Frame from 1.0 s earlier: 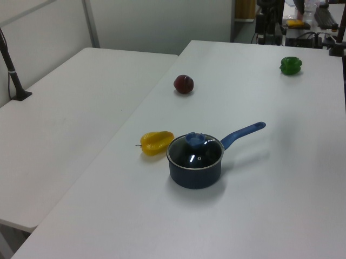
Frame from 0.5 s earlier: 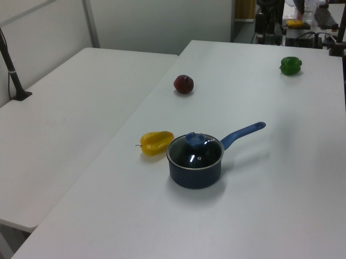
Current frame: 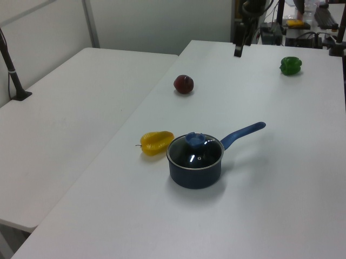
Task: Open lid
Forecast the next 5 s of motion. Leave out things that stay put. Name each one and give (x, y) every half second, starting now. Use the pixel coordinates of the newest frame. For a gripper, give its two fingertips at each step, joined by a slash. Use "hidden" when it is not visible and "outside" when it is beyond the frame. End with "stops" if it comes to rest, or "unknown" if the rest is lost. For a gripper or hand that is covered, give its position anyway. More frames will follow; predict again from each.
gripper: (247, 47)/(238, 58) (219, 90)/(212, 104) (206, 118)/(201, 134) (203, 127)/(198, 143) (203, 128)/(196, 143) (204, 128)/(196, 144) (201, 130)/(194, 147) (198, 132)/(190, 148) (198, 133)/(191, 149) (196, 136)/(191, 148) (196, 134)/(191, 145)

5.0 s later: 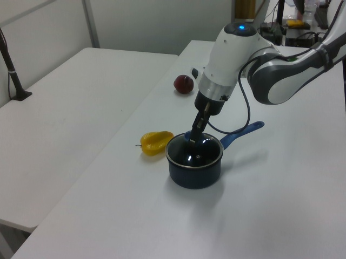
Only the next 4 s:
glass lid with blue knob: (194, 149) (201, 116) (219, 102) (228, 100) (228, 104) stops
gripper: (196, 134)/(191, 145) (203, 103)/(196, 113) (226, 80)/(217, 86) (234, 89)/(225, 95) (233, 94)/(224, 100) (234, 83)/(220, 91) (242, 56)/(228, 66) (253, 55)/(242, 67) (273, 48)/(263, 59)

